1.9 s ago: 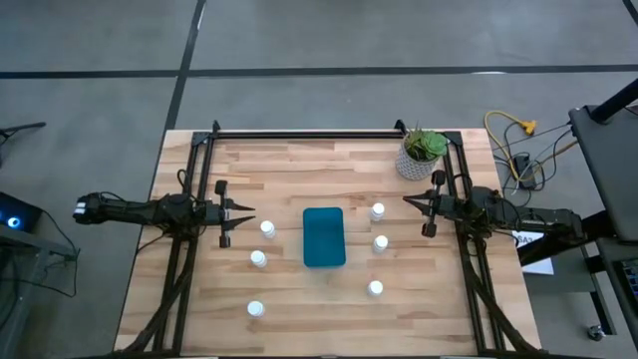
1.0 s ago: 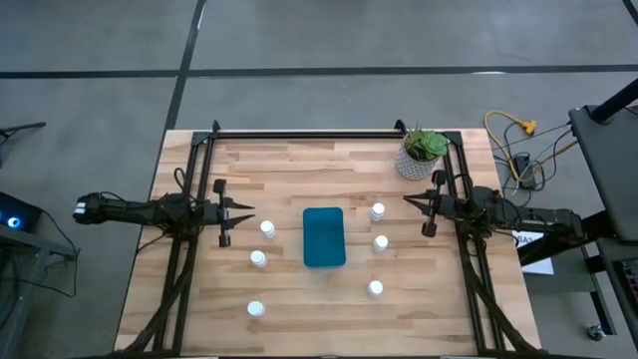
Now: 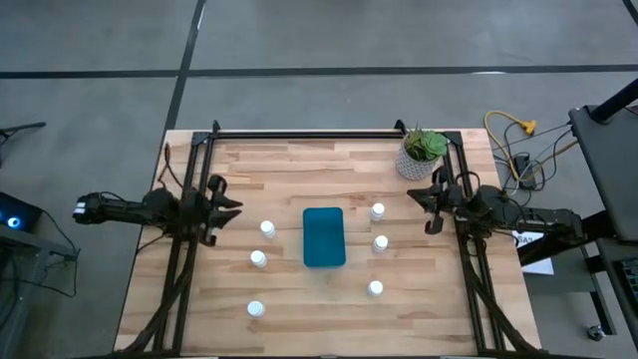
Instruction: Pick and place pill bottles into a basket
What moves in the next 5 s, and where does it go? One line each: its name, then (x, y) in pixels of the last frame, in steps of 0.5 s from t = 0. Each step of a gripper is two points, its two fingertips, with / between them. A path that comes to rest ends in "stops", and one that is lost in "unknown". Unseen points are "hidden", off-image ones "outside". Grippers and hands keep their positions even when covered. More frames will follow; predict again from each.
robot's left gripper: (244, 206)/(243, 211) (238, 201)/(237, 206) (223, 218)/(220, 225) (218, 269)/(213, 274) (246, 279)/(241, 285) (265, 266)/(262, 273) (271, 262)/(269, 268) stops
robot's right gripper: (408, 191)/(408, 191) (430, 184)/(430, 184) (458, 194)/(458, 194) (442, 246)/(442, 246) (402, 249)/(402, 249) (386, 252)/(386, 252) (384, 262)/(384, 262) (375, 271)/(375, 271) (382, 278)/(376, 267) (387, 286)/(378, 272) (384, 295)/(376, 282)

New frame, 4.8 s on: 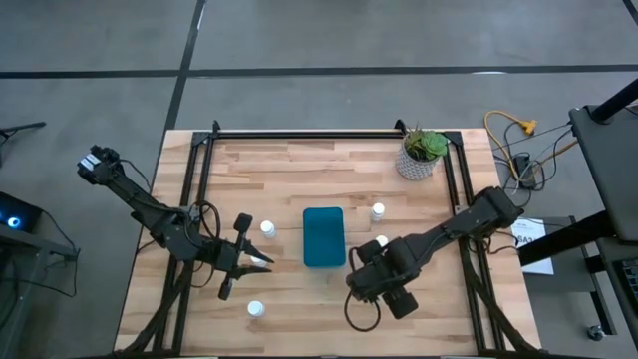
robot's right gripper: (384, 294)/(376, 280) (382, 295)/(374, 282) (380, 293)/(372, 280) (379, 297)/(371, 284) (378, 298)/(371, 286) (378, 297)/(373, 289) (372, 291)/(366, 283) (360, 272)/(354, 262) (351, 244)/(346, 235) (336, 234)/(331, 226) (331, 224)/(326, 216)

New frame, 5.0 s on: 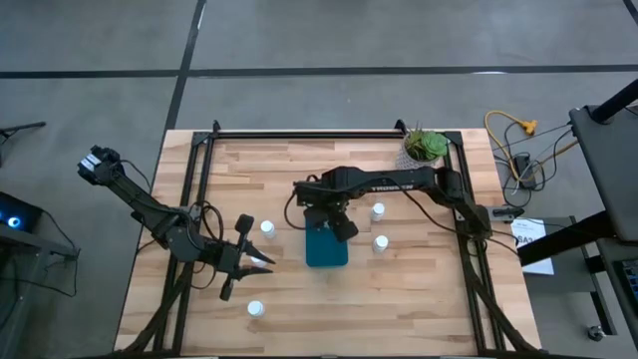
robot's right gripper: (331, 224)/(326, 216) (334, 228)/(329, 220) (334, 225)/(329, 217) (336, 224)/(332, 216) (337, 224)/(332, 214) (338, 221)/(332, 210) (346, 216)/(340, 204) (359, 231)/(352, 218) (371, 244)/(364, 231) (375, 247)/(368, 234) (380, 247)/(374, 234)

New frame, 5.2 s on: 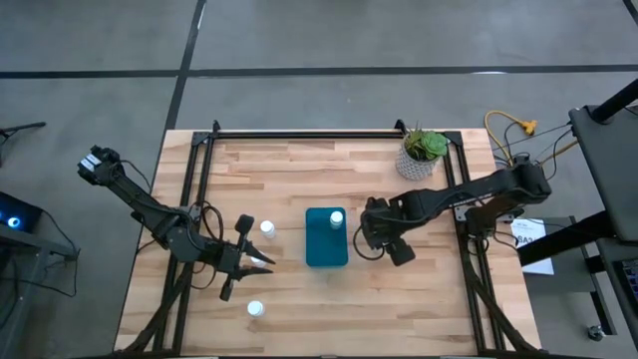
robot's right gripper: (381, 247)/(376, 235) (381, 249)/(375, 237) (381, 250)/(375, 239) (381, 250)/(375, 239) (381, 249)/(376, 240) (379, 244)/(375, 236) (367, 231)/(363, 222) (344, 226)/(339, 217) (325, 225)/(320, 217) (318, 224)/(314, 216) (318, 227)/(314, 219)

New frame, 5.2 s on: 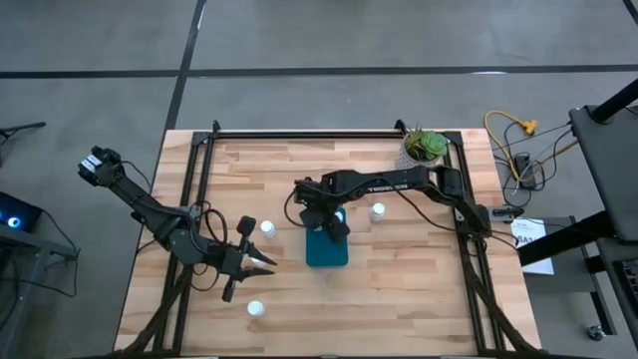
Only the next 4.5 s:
robot's right gripper: (319, 225)/(315, 218) (320, 223)/(314, 214) (320, 223)/(314, 213) (324, 218)/(318, 206) (341, 216)/(338, 204) (363, 221)/(358, 209) (371, 221)/(366, 209) (375, 217)/(371, 205) stops

